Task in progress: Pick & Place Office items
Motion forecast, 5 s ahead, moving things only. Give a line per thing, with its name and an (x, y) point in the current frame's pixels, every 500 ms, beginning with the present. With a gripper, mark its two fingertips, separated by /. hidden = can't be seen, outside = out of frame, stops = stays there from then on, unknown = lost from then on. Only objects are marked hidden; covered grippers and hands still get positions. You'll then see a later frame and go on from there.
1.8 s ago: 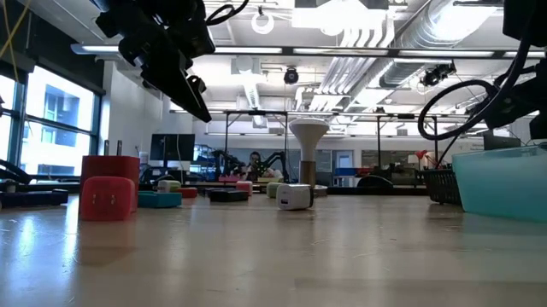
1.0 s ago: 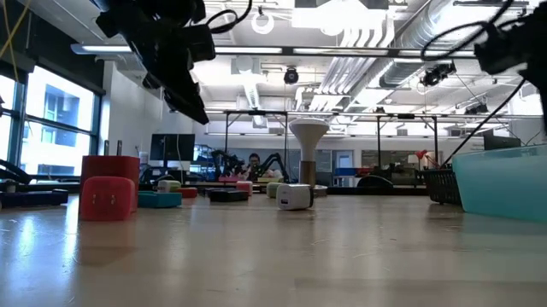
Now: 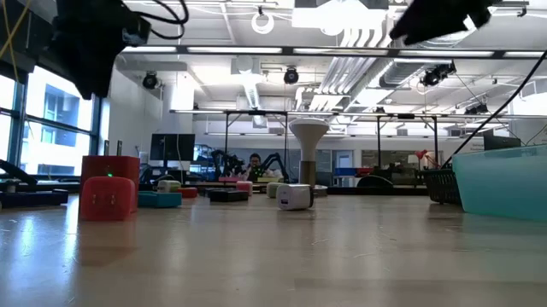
robot's left gripper: (89, 98)/(103, 97) (87, 98)/(98, 94) (68, 97)/(85, 91) (68, 97)/(84, 95) (43, 114)/(65, 116) (54, 115)/(71, 112) (41, 125)/(70, 126) (34, 150)/(53, 149) (21, 172)/(41, 175) (26, 173)/(38, 176) (18, 175)/(39, 178)
robot's right gripper: (389, 35)/(403, 40) (373, 38)/(388, 39) (368, 56)/(383, 54) (363, 60)/(376, 63) (361, 59)/(373, 62) (356, 54)/(367, 58) (349, 68)/(358, 71) (332, 50)/(340, 56) stops

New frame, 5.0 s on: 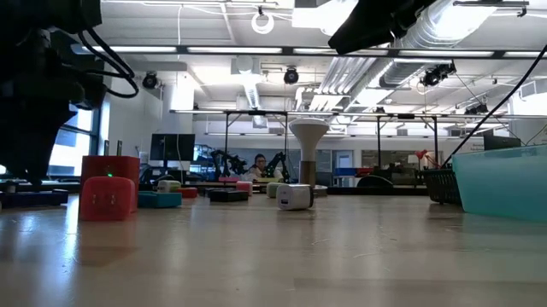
flat black box: (34, 199) (34, 199) (36, 198) (39, 197) (70, 169) (147, 92) (210, 37) (241, 30) stops
robot's left gripper: (18, 175)/(39, 178) (5, 194)/(30, 207) (0, 200)/(24, 212) (18, 205)/(27, 210) (60, 179)/(70, 180) (170, 75)/(173, 59) (217, 57)/(215, 43) (244, 44)/(243, 32) (247, 45)/(247, 33) (248, 43)/(248, 31) (249, 42)/(249, 29)
robot's right gripper: (331, 47)/(338, 54) (331, 47)/(338, 54) (331, 47)/(338, 54) (331, 47)/(338, 53) (333, 40)/(334, 52) (310, 27)/(308, 42) outside outside/(259, 7) outside/(245, 18) outside/(243, 23) (244, 8)/(243, 22)

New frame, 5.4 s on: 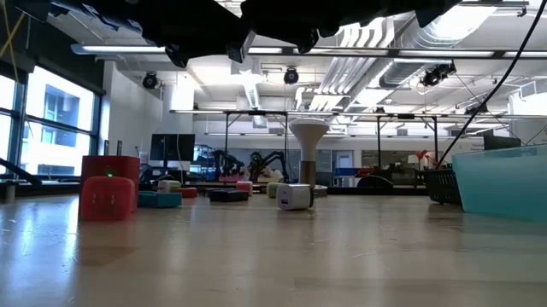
flat black box: (244, 30) (247, 41) (254, 57) (286, 87) (338, 103) (386, 110) (432, 120) hidden hidden hidden hidden
robot's left gripper: (249, 42)/(249, 30) (249, 43)/(249, 27) (249, 47)/(244, 24) (249, 49)/(245, 22) (240, 71)/(235, 50) (240, 71)/(235, 49) (238, 75)/(233, 54) (236, 80)/(231, 59) stops
robot's right gripper: (245, 11)/(244, 24) (246, 17)/(245, 28) (249, 34)/(249, 44) (277, 95)/(280, 94) (338, 96)/(345, 96) (385, 113)/(395, 110) (429, 118)/(441, 114) (451, 137)/(464, 133) (458, 151)/(470, 146) (462, 158)/(474, 153) (463, 161)/(478, 154)

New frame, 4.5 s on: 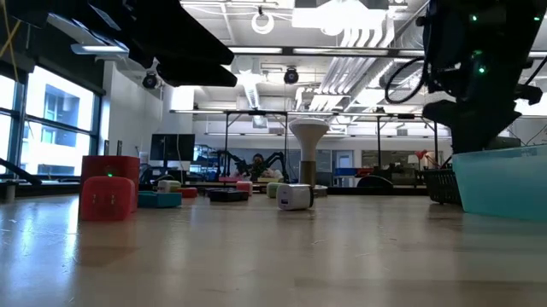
robot's left gripper: (236, 80)/(231, 58) (236, 80)/(232, 58) (236, 80)/(232, 58) (236, 81)/(230, 63) (235, 83)/(229, 64) (235, 83)/(230, 64) (235, 83)/(230, 64) (235, 83)/(229, 64) (232, 89)/(226, 71) (193, 121)/(195, 118) (150, 151)/(175, 149)
robot's right gripper: (462, 158)/(474, 153) (463, 161)/(478, 154) (460, 159)/(474, 152) (437, 138)/(450, 131) (419, 111)/(431, 106) (403, 86)/(414, 82) (402, 91)/(414, 86) (383, 92)/(404, 84) (379, 89)/(398, 83) (375, 87)/(395, 82) (373, 86)/(393, 82)

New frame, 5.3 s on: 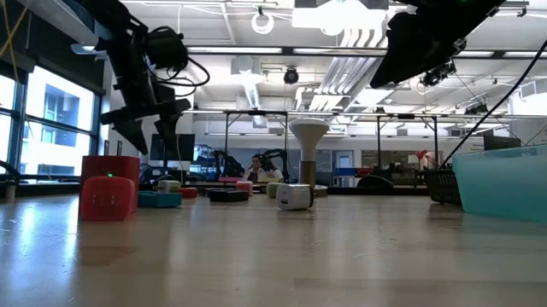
green and white charger: (169, 188) (169, 188) (169, 188) (169, 188) (169, 188) (168, 188) (164, 187) (191, 106) (204, 19) (232, 14) (265, 21)
robot's left gripper: (148, 150)/(172, 149) (156, 150)/(175, 155) (158, 174)/(176, 181) (158, 183)/(177, 191) (161, 183)/(178, 190) (162, 189)/(174, 194) (165, 192)/(171, 196) (190, 115)/(194, 114) (210, 26)/(204, 8) (233, 37)/(225, 6) (276, 41)/(269, 7)
robot's right gripper: (373, 86)/(393, 82) (372, 86)/(393, 81) (372, 86)/(393, 81) (372, 86)/(393, 81) (372, 86)/(393, 81) (372, 86)/(393, 81) (372, 86)/(392, 81) (357, 78)/(373, 83) (336, 15)/(319, 38) (286, 10)/(275, 5) outside/(270, 1)

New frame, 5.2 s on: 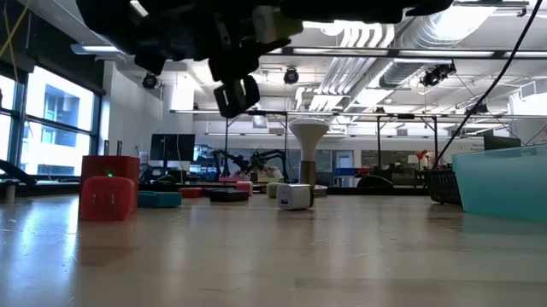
green and white charger: (277, 22) (275, 16) (274, 19) (275, 21) (279, 23) (279, 23) (285, 30) (307, 39) (356, 67) (469, 78) (538, 87)
robot's left gripper: (285, 37)/(278, 3) (284, 31)/outside (283, 36)/(277, 3) (288, 43)/(280, 2) (289, 44)/(280, 3) (292, 43)/outside (288, 48)/outside (274, 34)/outside (267, 58)/outside (264, 73)/(239, 7) (263, 75)/(238, 8)
robot's right gripper: (283, 6)/(267, 14) (280, 18)/(268, 22) (277, 18)/(271, 20) (281, 24)/(274, 26) (280, 26)/(273, 29) (280, 27)/(274, 29) (286, 35)/(281, 35) (305, 49)/(303, 46) (361, 74)/(357, 70) (499, 80)/(493, 76) outside

